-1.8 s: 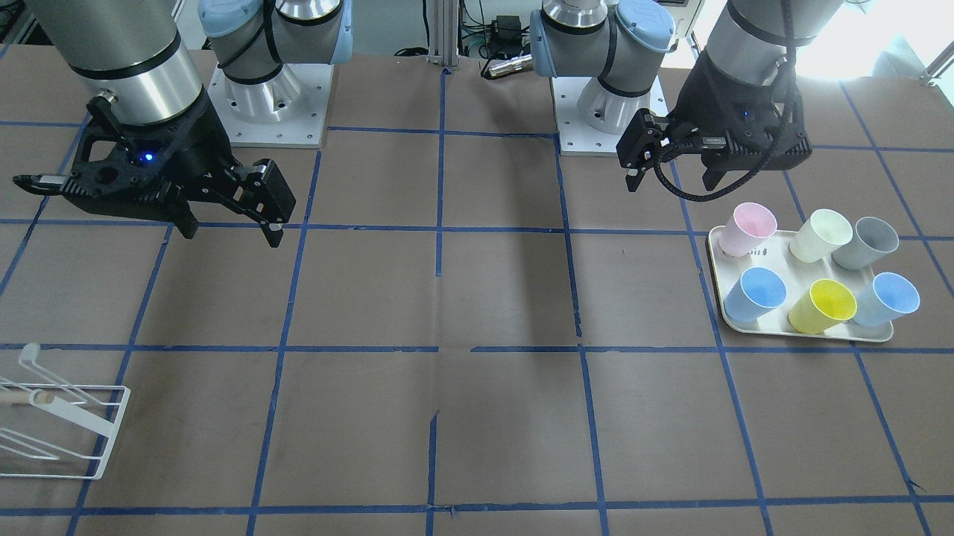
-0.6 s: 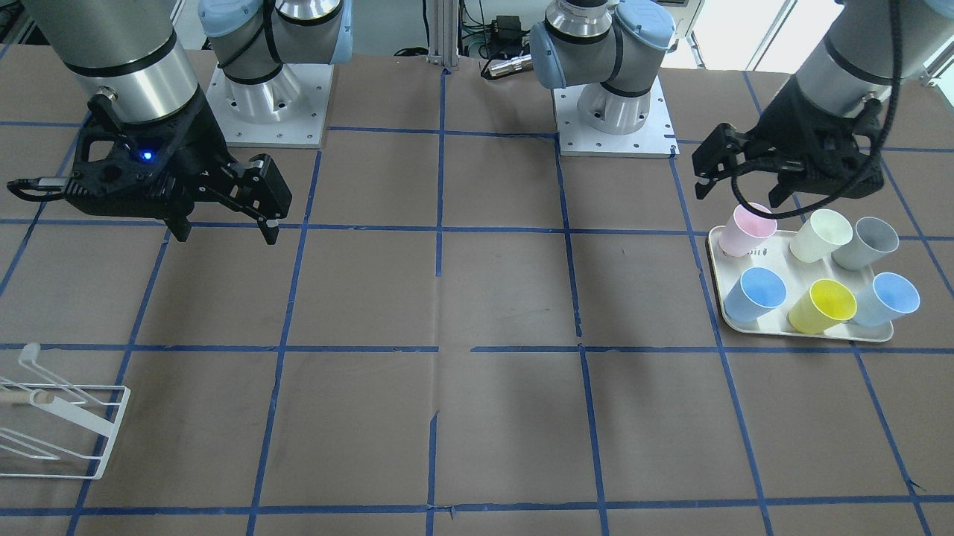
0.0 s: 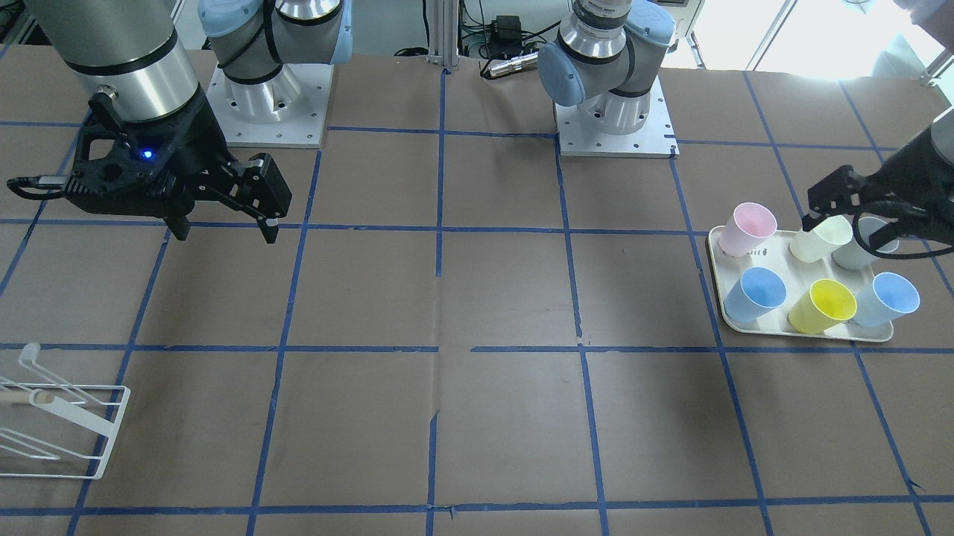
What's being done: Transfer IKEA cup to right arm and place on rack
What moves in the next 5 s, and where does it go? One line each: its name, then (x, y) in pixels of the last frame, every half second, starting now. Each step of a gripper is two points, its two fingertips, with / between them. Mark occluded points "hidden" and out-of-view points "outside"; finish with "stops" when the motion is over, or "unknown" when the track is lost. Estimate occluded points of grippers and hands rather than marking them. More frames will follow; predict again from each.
yellow cup: (821, 305) (821, 305) (821, 305) (821, 305) (821, 305) (825, 303) (836, 297) (828, 280) (785, 244) (647, 221) (513, 196)
robot's left gripper: (867, 243)/(805, 227) (927, 305)/(867, 280) (914, 330)/(861, 300) (894, 331)/(845, 300) (881, 332)/(835, 304) (850, 317)/(833, 307) (839, 304)/(838, 304) (874, 294)/(873, 293) (810, 259)/(809, 258) (676, 237)/(676, 236) (526, 210)/(526, 208)
robot's right gripper: (270, 237)/(190, 234) (269, 236)/(189, 233) (269, 236)/(189, 233) (269, 236)/(189, 233) (268, 237)/(188, 233) (267, 237)/(187, 233) (267, 237)/(187, 233) (264, 237)/(183, 233) (245, 238)/(165, 233) (198, 209)/(128, 202) (198, 146)/(154, 141)

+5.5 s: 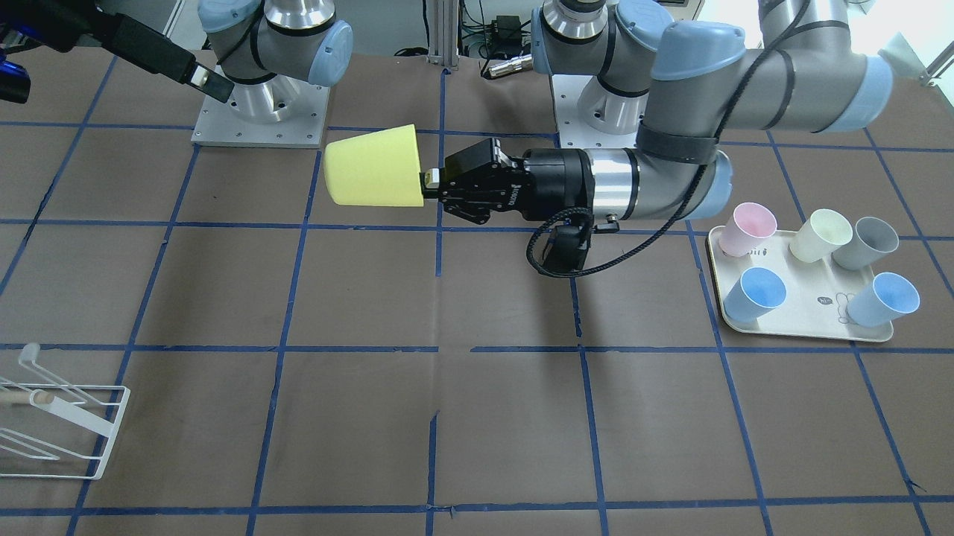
yellow cup: (374, 167) (347, 151) (319, 134) (309, 129) (303, 126) (302, 123) (302, 121) (299, 120) (276, 132) (252, 144) (230, 157)
robot's left gripper: (397, 186)/(397, 185) (356, 171)/(356, 170) (338, 158)/(338, 157) (325, 142)/(325, 141) (324, 145)/(324, 143) (324, 146)/(324, 145) (324, 147)/(324, 146) (324, 143)/(324, 141) (329, 154)/(328, 134) (384, 188)/(390, 144) (491, 226)/(499, 196)
robot's right gripper: (229, 95)/(205, 82) (235, 103)/(238, 59) (234, 149)/(245, 90) (230, 188)/(242, 124) (251, 177)/(258, 117) (269, 161)/(273, 104) (278, 154)/(279, 103) (285, 151)/(286, 112) (281, 152)/(283, 115) (246, 161)/(251, 128) (207, 181)/(203, 155)

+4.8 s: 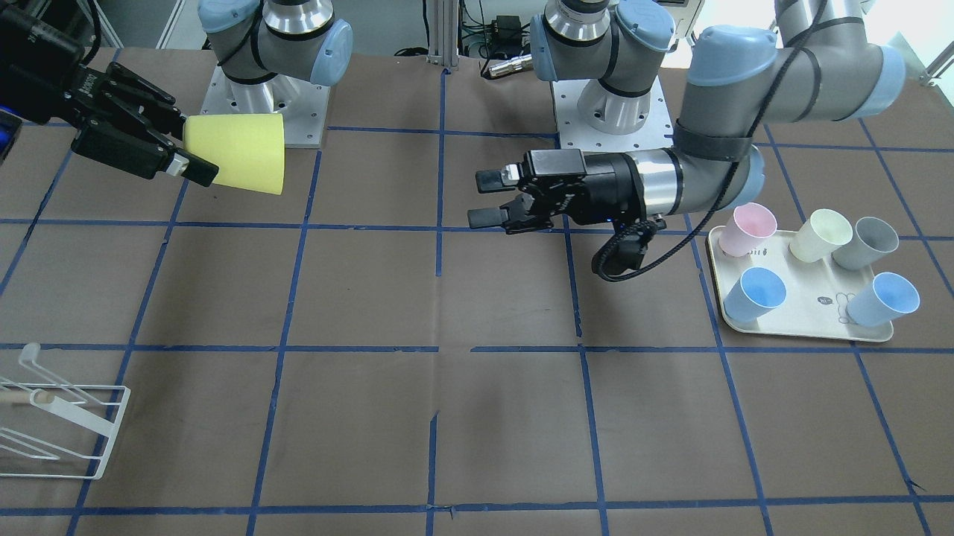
yellow cup: (236, 152) (217, 170) (191, 194) (161, 221) (130, 249) (71, 276) (46, 298) (35, 318) (24, 339) (32, 348) (40, 357)
robot's left gripper: (464, 218)/(471, 183) (521, 247)/(518, 222) (575, 293)/(544, 274) (644, 313)/(594, 298) (692, 269)/(622, 255) (712, 194)/(635, 187) (712, 184)/(635, 179) (720, 184)/(643, 181) (714, 183)/(638, 180) stops
robot's right gripper: (215, 176)/(216, 148) (193, 193)/(180, 172) (208, 210)/(184, 193) (198, 244)/(168, 229) (143, 263)/(104, 248) (79, 289)/(30, 273) (29, 312)/outside (18, 336)/outside (17, 350)/outside (18, 357)/outside (28, 353)/outside

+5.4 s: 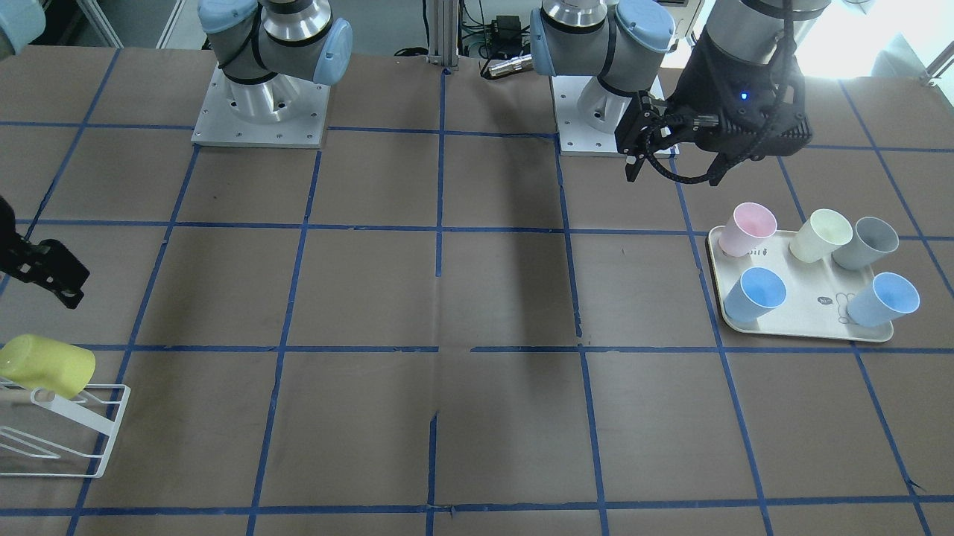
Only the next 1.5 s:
robot's right gripper: (73, 302)/outside (187, 264)/(103, 263) (280, 182)/(201, 191) (295, 171)/(217, 182)

